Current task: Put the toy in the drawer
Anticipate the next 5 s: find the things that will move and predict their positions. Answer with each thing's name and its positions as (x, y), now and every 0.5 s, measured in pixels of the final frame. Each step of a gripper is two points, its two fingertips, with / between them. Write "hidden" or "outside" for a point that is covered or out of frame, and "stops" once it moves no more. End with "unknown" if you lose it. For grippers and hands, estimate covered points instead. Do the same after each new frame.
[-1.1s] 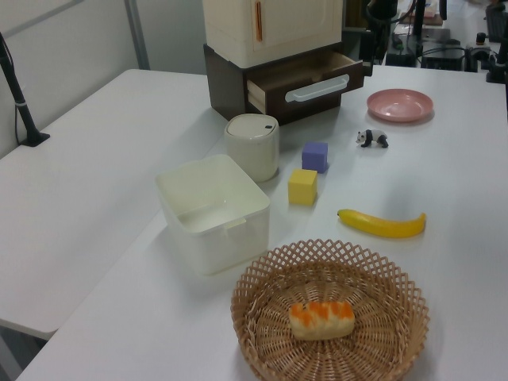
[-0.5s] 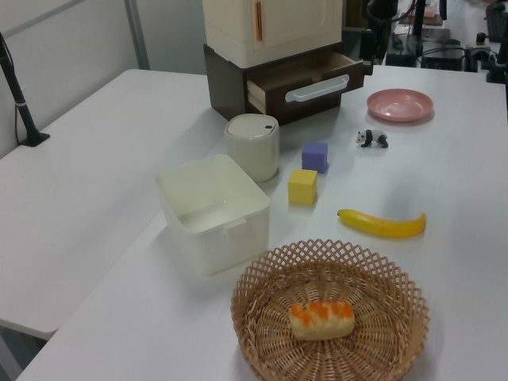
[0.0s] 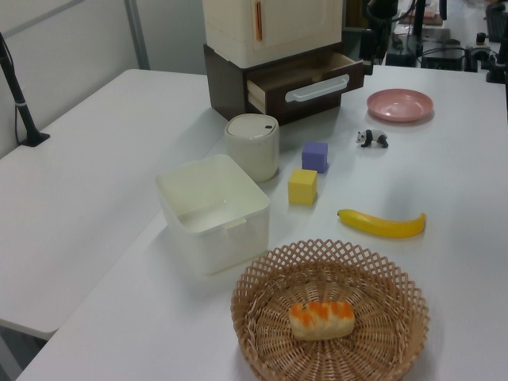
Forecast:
gripper: (379, 59)/(368, 74) (379, 59)/(368, 74) (381, 60)/(370, 75) (381, 60)/(370, 75) (382, 59)/(371, 74) (389, 51)/(383, 66) (400, 44)/(398, 58) (400, 60)/(400, 74) (391, 91)/(395, 106) (382, 115)/(387, 130) (377, 127)/(381, 139)

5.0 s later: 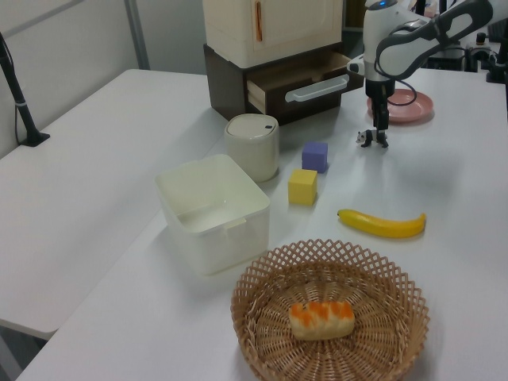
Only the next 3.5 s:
toy panda: (372, 138) (372, 137) (372, 124) (369, 89) (348, 57) (319, 59) (315, 74) (317, 74)
gripper: (377, 127)/(381, 139) (377, 132)/(379, 138) (379, 123)/(381, 130) (378, 80)/(380, 86) (357, 47)/(361, 54) (319, 46)/(323, 56) (314, 39)/(323, 60) (317, 41)/(318, 61)

